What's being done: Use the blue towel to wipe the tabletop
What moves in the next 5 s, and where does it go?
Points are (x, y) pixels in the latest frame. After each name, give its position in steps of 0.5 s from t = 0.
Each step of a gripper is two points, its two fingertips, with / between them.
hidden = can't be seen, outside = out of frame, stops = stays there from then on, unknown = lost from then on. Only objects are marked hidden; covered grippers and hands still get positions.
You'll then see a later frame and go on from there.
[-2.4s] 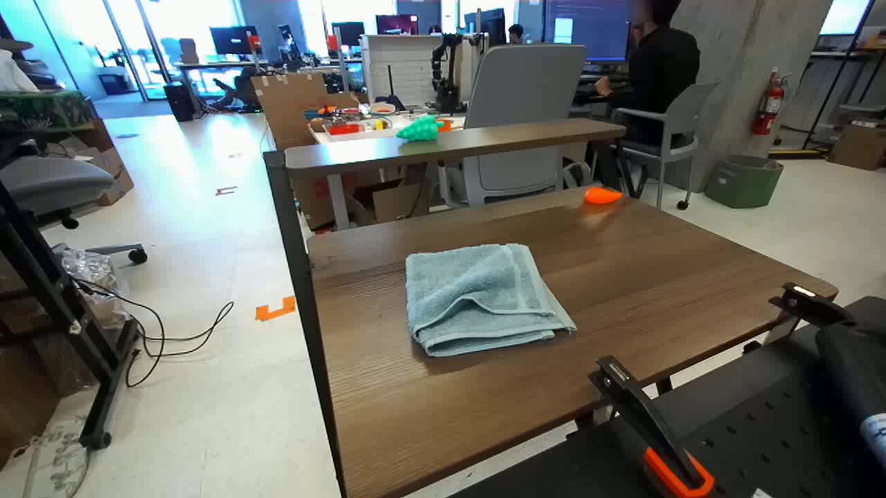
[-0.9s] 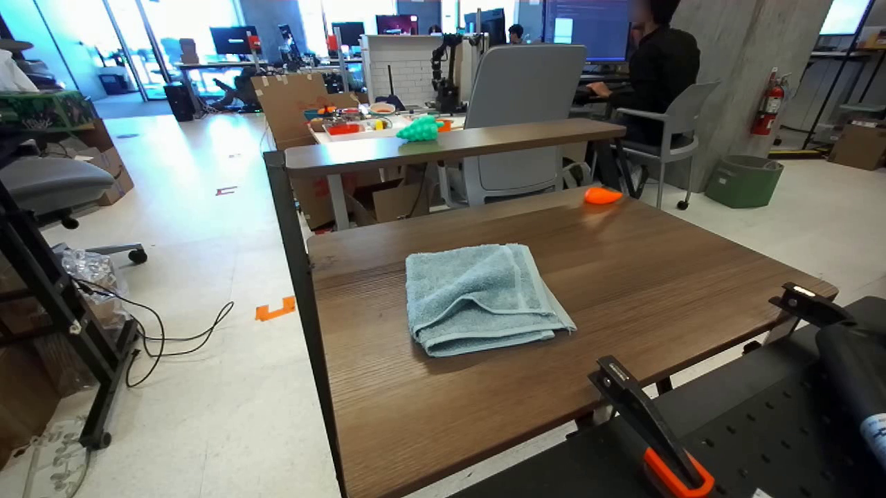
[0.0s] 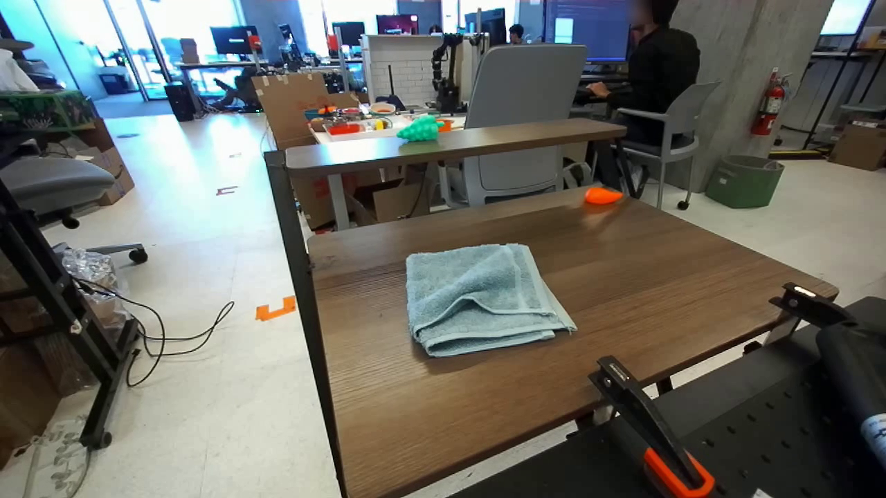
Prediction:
gripper: outside (696, 14)/outside (697, 12)/outside (703, 30)/(622, 8) (772, 197)/(720, 207) (744, 199)/(704, 218) (641, 168)/(593, 179) (537, 187)/(480, 194) (511, 241)/(453, 249) (509, 241)/(450, 248) (484, 287)/(425, 307)

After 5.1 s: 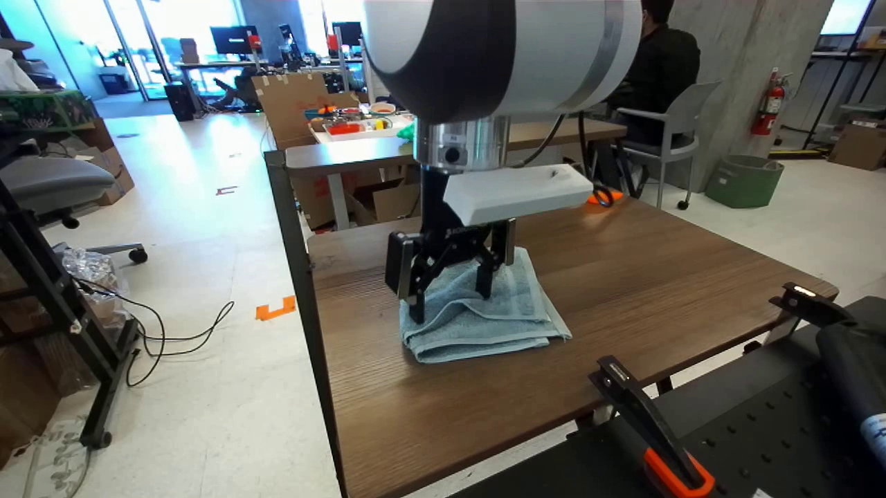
blue towel: (478, 303) (461, 321) (446, 337) (450, 344) (535, 294) (565, 262) (569, 239) (546, 236) (419, 263) (399, 288) (521, 303)
gripper: (480, 295)/(420, 317) (486, 311)/(429, 337) (445, 352)/(381, 391) (438, 368)/(372, 414) (541, 300)/(487, 323) (567, 267)/(512, 275) (564, 246)/(513, 243) (541, 240)/(493, 234) (409, 266)/(351, 255) (408, 295)/(344, 293) (535, 304)/(477, 322)

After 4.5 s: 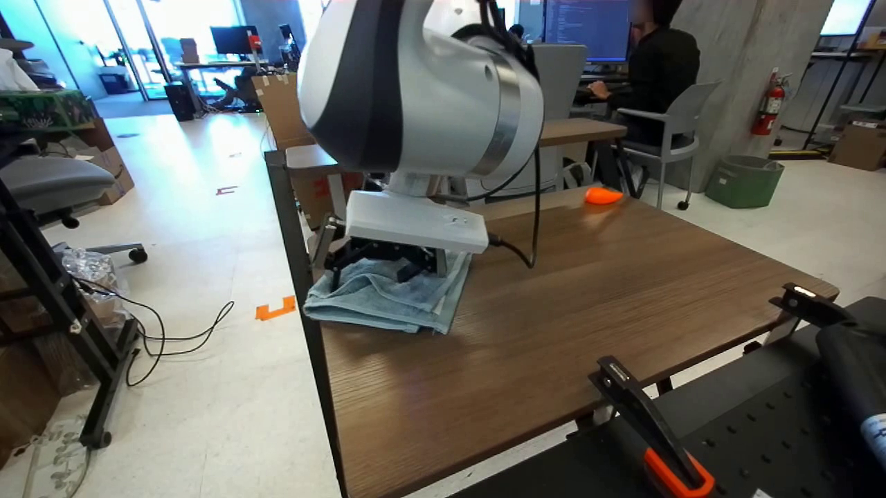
blue towel: (390, 286) (514, 305) (624, 271) (631, 268) (633, 270) (624, 265) (626, 254) (627, 245) (620, 247) (552, 256) (513, 271)
gripper: (402, 294)/(338, 290) (525, 306)/(465, 322) (639, 235)/(594, 266) (644, 222)/(601, 256) (634, 260)/(584, 288) (623, 271)/(570, 292) (627, 257)/(573, 274) (637, 245)/(582, 257) (631, 245)/(577, 261) (559, 259)/(507, 277) (513, 282)/(459, 295)

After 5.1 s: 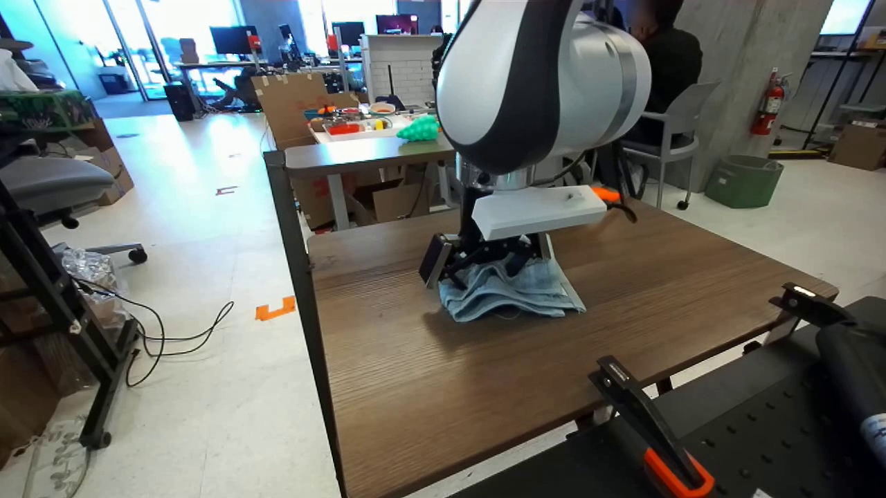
blue towel: (507, 275) (513, 288) (487, 290) (453, 267) (474, 239) (541, 229) (573, 232) (583, 232) (619, 235) (667, 247) (662, 266)
gripper: (511, 289)/(457, 304) (517, 302)/(463, 322) (497, 301)/(443, 324) (448, 279)/(393, 292) (478, 251)/(428, 256) (545, 241)/(500, 243) (582, 248)/(538, 253) (582, 246)/(538, 252) (623, 246)/(580, 258) (680, 255)/(642, 277) (674, 273)/(648, 305)

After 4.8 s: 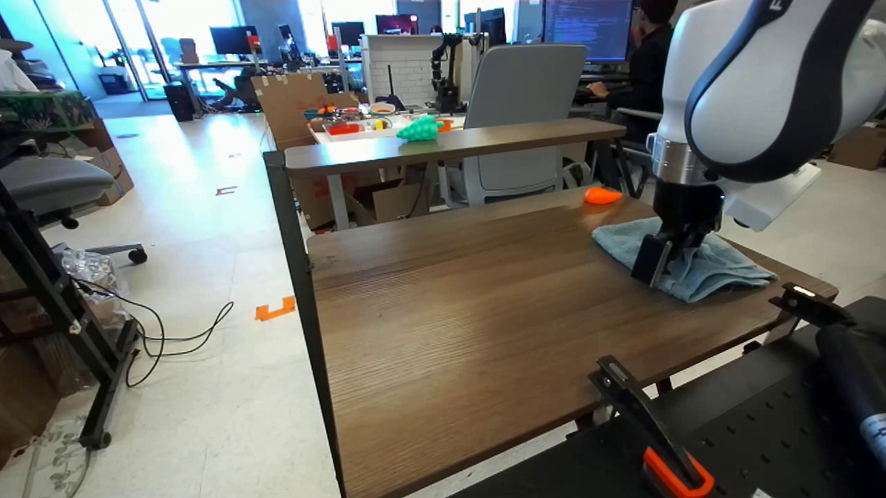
blue towel: (681, 257) (633, 279) (584, 300) (595, 268) (606, 251) (585, 267) (574, 266) (564, 265) (551, 268) (520, 300) (534, 286)
gripper: (686, 265)/(655, 294) (633, 291)/(608, 323) (581, 308)/(549, 329) (595, 279)/(559, 289) (609, 261)/(572, 276) (587, 280)/(556, 307) (571, 290)/(538, 321) (564, 277)/(529, 302) (551, 277)/(515, 303) (516, 312)/(487, 359) (537, 286)/(507, 328)

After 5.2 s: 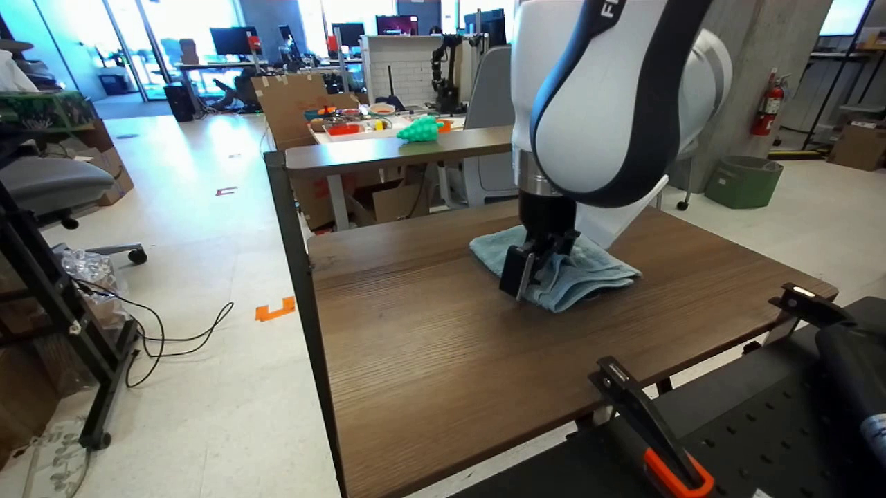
blue towel: (555, 266) (566, 241) (520, 255) (499, 292) (422, 371) (450, 332) (478, 293) (484, 289) (491, 286) (493, 280) (489, 277)
gripper: (560, 265)/(528, 300) (570, 248)/(531, 267) (524, 263)/(482, 279) (508, 297)/(477, 333) (437, 363)/(404, 434) (446, 327)/(411, 383) (491, 277)/(459, 319) (520, 275)/(488, 311) (521, 276)/(490, 310) (520, 266)/(487, 298) (507, 257)/(472, 287)

